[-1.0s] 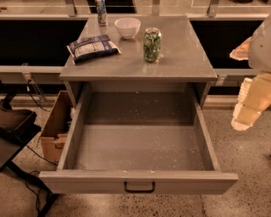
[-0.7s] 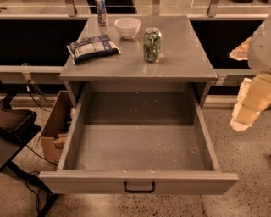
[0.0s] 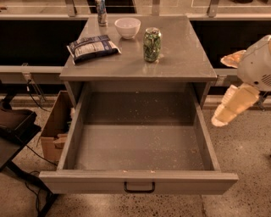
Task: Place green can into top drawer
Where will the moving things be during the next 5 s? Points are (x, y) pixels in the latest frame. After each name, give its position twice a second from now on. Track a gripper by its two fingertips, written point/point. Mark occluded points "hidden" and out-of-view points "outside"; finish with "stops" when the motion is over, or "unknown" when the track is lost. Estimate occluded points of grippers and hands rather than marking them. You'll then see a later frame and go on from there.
green can: (152, 45) (152, 45) (152, 45) (152, 45) (152, 45) (152, 45) (152, 45) (152, 45) (151, 45) (147, 47) (147, 45)
robot gripper: (216, 123)/(222, 61) (200, 103)/(218, 54) (184, 86)/(214, 52) (179, 72)/(213, 46) (176, 68)/(209, 44) (167, 56)/(199, 36) (156, 50)/(185, 32) (145, 47)/(169, 31) (139, 46)/(155, 37) (136, 47)/(149, 38) (138, 45)/(148, 37)

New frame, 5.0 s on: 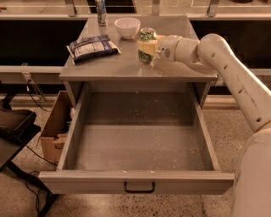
green can: (147, 45) (148, 41) (140, 55) (132, 90) (133, 110) (135, 122) (136, 122) (136, 123) (134, 124) stops
robot gripper: (138, 45)/(148, 37) (139, 41)/(150, 32) (130, 55)/(142, 46) (122, 91)/(133, 81) (123, 111)/(134, 101) (126, 123)/(137, 113) (127, 123)/(138, 114) (126, 125)/(138, 113) (122, 131)/(138, 113) (124, 135)/(152, 106) (137, 131)/(163, 97)

